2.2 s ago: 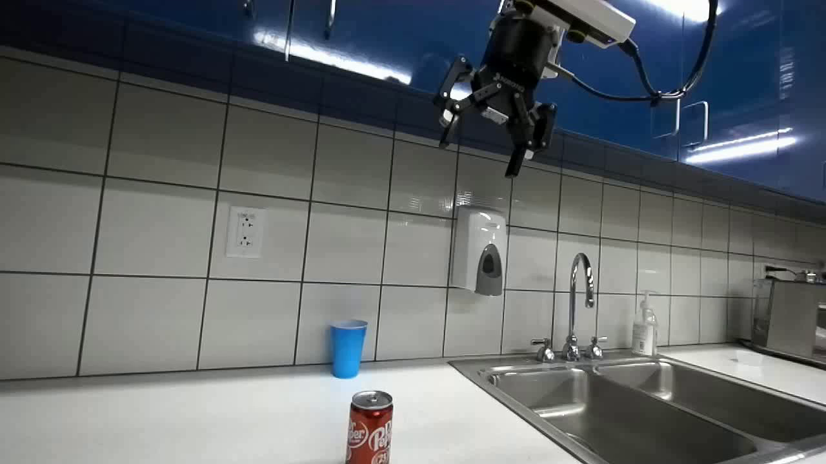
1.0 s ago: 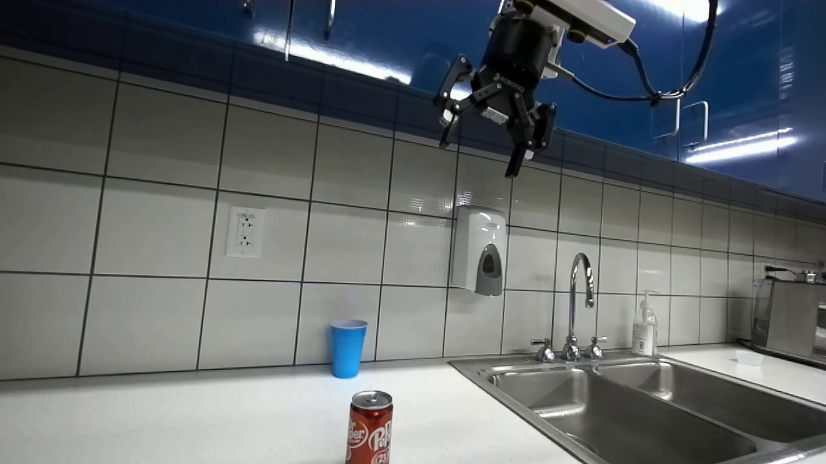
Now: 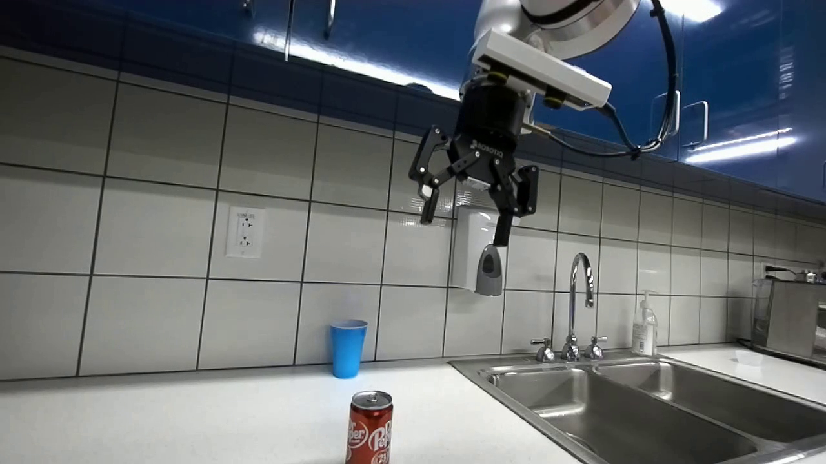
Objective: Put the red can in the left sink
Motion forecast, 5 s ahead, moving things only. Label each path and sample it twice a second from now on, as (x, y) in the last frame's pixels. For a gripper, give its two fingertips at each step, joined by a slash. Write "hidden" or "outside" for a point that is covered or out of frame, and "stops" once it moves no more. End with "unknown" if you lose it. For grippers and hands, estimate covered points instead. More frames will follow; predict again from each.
gripper: (496, 244)/(431, 223) (494, 316)/(425, 303) (474, 365)/(406, 356) (453, 385)/(389, 383) (430, 381)/(369, 380) (414, 389)/(354, 388) (405, 400)/(346, 400) (398, 409)/(338, 411) (395, 417)/(334, 421) (417, 415)/(360, 424) (418, 416)/(361, 425)

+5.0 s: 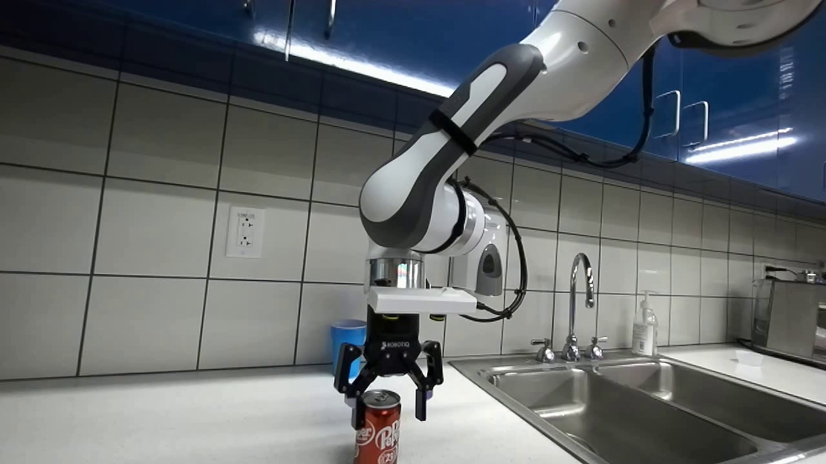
red soda can: (378, 433) (379, 433) (384, 433) (395, 414) (409, 383) (468, 346) (551, 345) (623, 349) (658, 361) (649, 387) (645, 419)
gripper: (418, 416)/(361, 425) (418, 427)/(361, 437) (414, 430)/(357, 441) (403, 435)/(364, 442) (418, 393)/(380, 395) (484, 346)/(449, 344) (566, 349)/(530, 346) (649, 353)/(613, 349) (684, 365)/(650, 360) (667, 393)/(635, 386) (660, 425)/(628, 418)

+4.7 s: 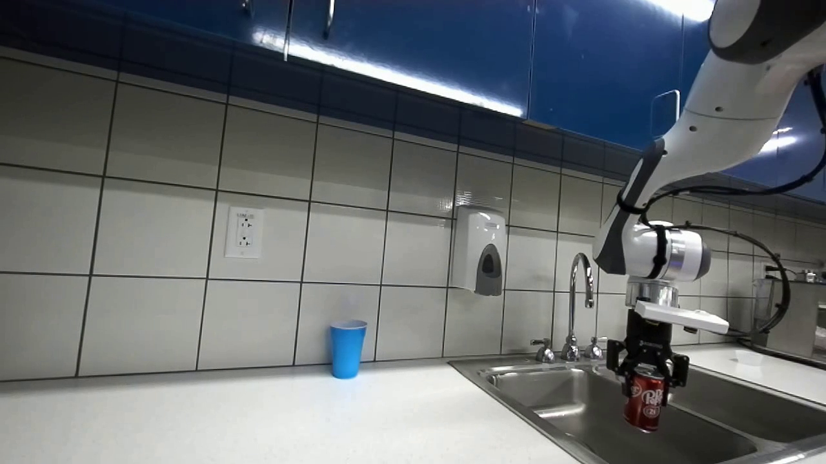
red soda can: (644, 400) (647, 435) (646, 451) (639, 460) stops
gripper: (660, 405)/(629, 398) (662, 444)/(630, 436) (663, 462)/(630, 454) outside/(624, 460) outside outside (657, 462)/(612, 453) (654, 421)/(610, 413) (650, 367)/(609, 361) (647, 355)/(603, 348) (643, 375)/(593, 368)

